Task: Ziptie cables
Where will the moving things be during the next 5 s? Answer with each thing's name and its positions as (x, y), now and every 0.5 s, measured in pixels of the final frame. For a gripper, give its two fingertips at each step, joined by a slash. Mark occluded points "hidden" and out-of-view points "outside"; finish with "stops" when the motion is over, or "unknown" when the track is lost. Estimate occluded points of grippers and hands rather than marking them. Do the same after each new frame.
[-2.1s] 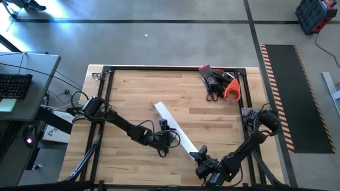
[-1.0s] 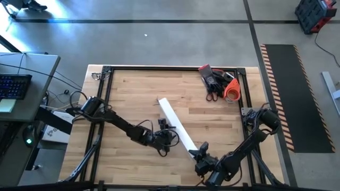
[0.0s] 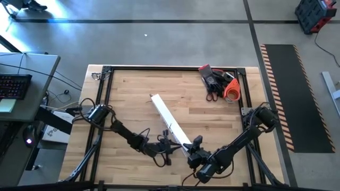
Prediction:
white slotted cable duct: (173, 126) (172, 126) (170, 126) (166, 127) (167, 129) (167, 130) (167, 130) (166, 128) (164, 128) (158, 131) (152, 133)
black zip tie: (171, 127) (173, 126) (170, 127) (165, 128) (165, 129) (164, 130) (164, 130) (164, 129) (163, 127) (160, 123) (157, 119)
robot's left gripper: (182, 145)/(182, 145) (184, 144)/(184, 144) (182, 150)/(182, 150) (175, 156)/(175, 156) (163, 138)/(164, 143) (160, 125)/(159, 132) (159, 127)/(159, 134) (166, 140)/(167, 146) (176, 142)/(177, 149) (177, 136)/(178, 142) (173, 133)/(174, 134)
robot's right gripper: (184, 146)/(184, 146) (183, 147)/(183, 147) (182, 146)/(182, 146) (183, 145)/(183, 145) (184, 146)/(184, 146) (184, 148)/(184, 148) (184, 148)/(184, 148) (183, 142)/(183, 142) (182, 145)/(182, 145) (180, 147)/(180, 147) (185, 154)/(184, 149)

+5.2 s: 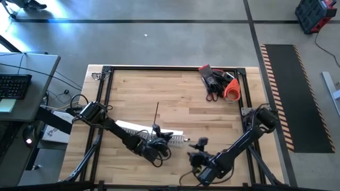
white slotted cable duct: (150, 134) (151, 135) (151, 135) (152, 135) (152, 136) (152, 136) (151, 136) (150, 135) (148, 133) (147, 136) (148, 142)
black zip tie: (156, 118) (158, 116) (160, 114) (160, 116) (160, 117) (161, 117) (161, 114) (158, 113) (148, 112) (145, 118) (150, 129)
robot's left gripper: (173, 134)/(174, 134) (175, 134)/(175, 135) (176, 134)/(176, 134) (177, 133)/(177, 134) (177, 133)/(177, 133) (176, 136)/(177, 138) (177, 132)/(178, 136) (176, 129)/(176, 130) (173, 130)/(173, 130) (168, 135)/(168, 135) (173, 143)/(173, 143)
robot's right gripper: (187, 152)/(189, 145) (183, 148)/(185, 142) (181, 146)/(181, 146) (181, 149)/(181, 149) (182, 149)/(182, 149) (182, 147)/(182, 147) (182, 147)/(182, 147) (182, 146)/(182, 146) (182, 148)/(182, 148) (187, 147)/(187, 147) (187, 149)/(187, 145)

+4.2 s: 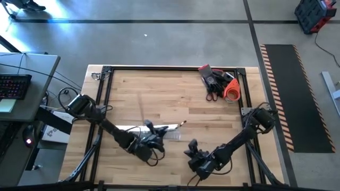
white slotted cable duct: (147, 133) (147, 139) (149, 143) (151, 150) (155, 148) (157, 147) (159, 147) (160, 146) (160, 145) stops
black zip tie: (142, 111) (147, 122) (152, 130) (153, 132) (154, 138) (156, 141) (159, 143) (161, 143) (162, 144) hidden hidden
robot's left gripper: (169, 128)/(169, 128) (170, 139)/(170, 139) (176, 146)/(176, 147) (180, 149)/(180, 151) (173, 147)/(173, 156) (150, 147)/(150, 156) (143, 143)/(144, 151) (149, 141)/(150, 148) (150, 140)/(151, 146) (150, 138)/(152, 145) (153, 138)/(155, 146)
robot's right gripper: (185, 151)/(185, 151) (190, 144)/(190, 144) (184, 148)/(183, 143) (182, 145)/(182, 145) (184, 139)/(184, 139) (186, 140)/(186, 140) (187, 140)/(187, 140) (188, 138)/(188, 138) (188, 137)/(188, 137) (186, 134)/(186, 134) (189, 135)/(189, 135)

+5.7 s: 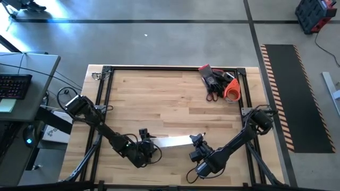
white slotted cable duct: (161, 143) (158, 142) (154, 144) (156, 143) (158, 144) (158, 144) (158, 144) stops
robot's left gripper: (158, 137)/(159, 147) (160, 137)/(161, 147) (165, 138)/(166, 148) (150, 138)/(150, 148) (148, 142)/(149, 149) (152, 141)/(152, 148) (151, 141)/(152, 148) (151, 140)/(152, 147) (152, 141)/(153, 148) (155, 140)/(156, 147) (158, 138)/(159, 145)
robot's right gripper: (190, 135)/(190, 135) (187, 137)/(187, 137) (183, 139)/(183, 139) (186, 138)/(186, 138) (187, 138)/(187, 138) (184, 139)/(184, 139) (188, 140)/(188, 138) (199, 142)/(199, 137) (191, 142)/(191, 141) (186, 140)/(186, 140) (183, 138)/(183, 138)

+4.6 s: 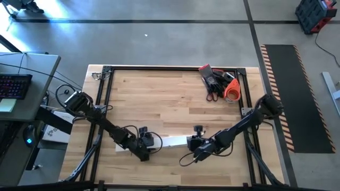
robot's left gripper: (156, 140)/(157, 146) (159, 138)/(160, 145) (162, 139)/(163, 146) (163, 139)/(164, 145) (164, 139)/(165, 145) (164, 139)/(165, 145) (164, 138)/(165, 145) (162, 140)/(162, 147) stops
robot's right gripper: (185, 139)/(185, 139) (182, 139)/(182, 139) (180, 140)/(180, 140) (178, 140)/(178, 140) (176, 141)/(176, 141) (175, 143)/(174, 141) (178, 142)/(177, 135) (178, 140)/(177, 129) (180, 150)/(178, 137) (179, 149)/(178, 137) (178, 147)/(178, 141)

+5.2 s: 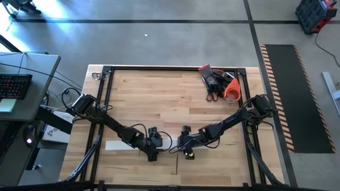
robot's left gripper: (162, 142)/(162, 148) (162, 141)/(162, 148) (162, 143)/(163, 149) (167, 141)/(166, 154) (143, 141)/(143, 153) (127, 145)/(128, 153) (133, 144)/(133, 151) (129, 143)/(129, 150) (128, 143)/(128, 150) stops
robot's right gripper: (179, 150)/(178, 141) (176, 152)/(176, 140) (177, 148)/(177, 142) (177, 148)/(177, 143) (178, 147)/(178, 142) (178, 148)/(178, 142) (179, 148)/(179, 143) (184, 153)/(181, 143) (186, 147)/(185, 137) (185, 149)/(183, 140) (190, 146)/(189, 136)

